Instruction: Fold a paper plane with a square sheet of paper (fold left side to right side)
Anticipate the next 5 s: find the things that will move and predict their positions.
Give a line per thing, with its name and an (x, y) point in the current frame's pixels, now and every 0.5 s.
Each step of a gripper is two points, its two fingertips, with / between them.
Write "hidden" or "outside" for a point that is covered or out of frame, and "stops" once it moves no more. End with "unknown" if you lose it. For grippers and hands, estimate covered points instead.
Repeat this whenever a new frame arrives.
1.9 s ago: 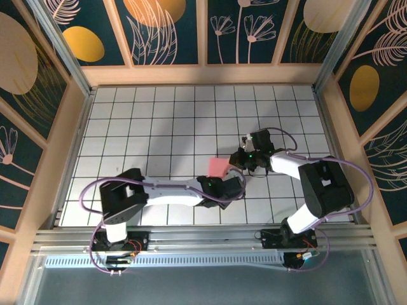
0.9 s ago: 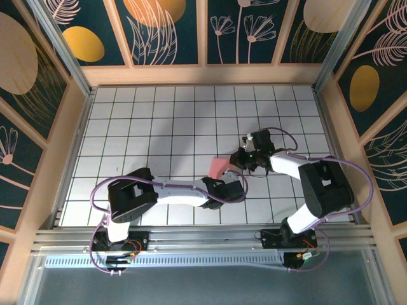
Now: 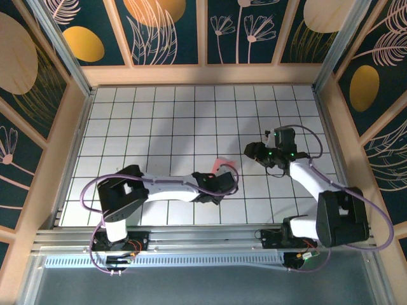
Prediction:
pink paper: (222, 170) (219, 170) (224, 170) (228, 171) stops
robot's left gripper: (214, 188)/(214, 188) (216, 183)/(216, 183) (224, 181)/(224, 181) (228, 181)/(228, 181) (229, 183)/(229, 183) stops
robot's right gripper: (245, 152)/(252, 156) (247, 153)/(256, 158) (244, 157)/(251, 162) (238, 162)/(244, 166) (236, 164)/(242, 168) (235, 166)/(241, 170) (233, 168)/(239, 172) (232, 170)/(237, 174) stops

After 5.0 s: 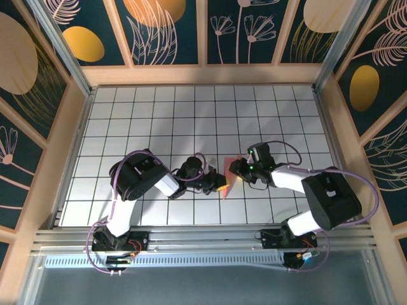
robot's left gripper: (229, 184)/(229, 184) (228, 185)/(229, 184) (224, 180)/(227, 178) (225, 178)/(228, 176) (225, 178)/(225, 177) stops

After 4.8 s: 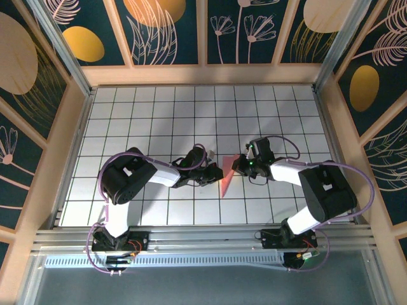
robot's left gripper: (223, 177)/(223, 177) (223, 177)/(223, 177) (223, 177)/(223, 177) (213, 171)/(216, 171) (231, 173)/(231, 173) (230, 181)/(230, 181) (229, 184)/(229, 184) stops

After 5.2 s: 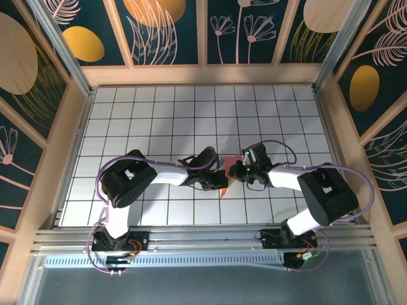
robot's right gripper: (229, 174)/(229, 174) (234, 172)/(234, 172) (236, 168)/(236, 168) (241, 162)/(241, 162) (240, 161)/(240, 161) (246, 152)/(246, 152) (249, 148)/(249, 148) (229, 171)/(229, 171) (228, 174)/(228, 174) stops

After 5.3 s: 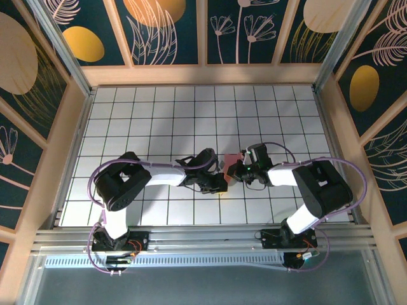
robot's left gripper: (226, 191)/(227, 191) (225, 193)/(225, 193) (225, 194)/(225, 194) (225, 195)/(225, 195) (221, 200)/(221, 200) (226, 184)/(226, 184) (229, 184)/(229, 184) (228, 186)/(228, 186) (227, 190)/(227, 190) (224, 196)/(224, 196) (222, 201)/(222, 201)

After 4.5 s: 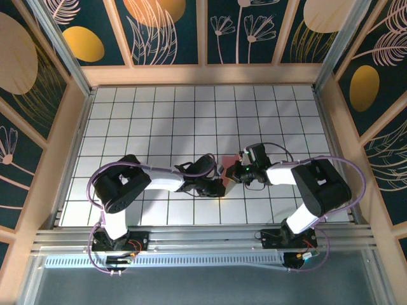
pink paper: (228, 170) (228, 170) (228, 171) (228, 171) (228, 171) (228, 170) (228, 170) (227, 170) (225, 154) (225, 152) (226, 149)
robot's left gripper: (224, 196)/(224, 196) (222, 202)/(222, 202) (218, 194)/(218, 194) (200, 163)/(203, 162) (179, 154)/(188, 152) (173, 156)/(183, 154) (172, 156)/(182, 154) (171, 156)/(180, 154) (169, 157)/(183, 153) (180, 155)/(189, 149) (207, 146)/(211, 143)
robot's right gripper: (226, 177)/(226, 177) (225, 177)/(226, 177) (227, 175)/(227, 175) (227, 160)/(234, 163) (220, 164)/(235, 164) (221, 170)/(233, 169) (226, 170)/(230, 169) (229, 169)/(229, 169) (229, 151)/(229, 151) (244, 143)/(244, 143) (236, 146)/(236, 147)

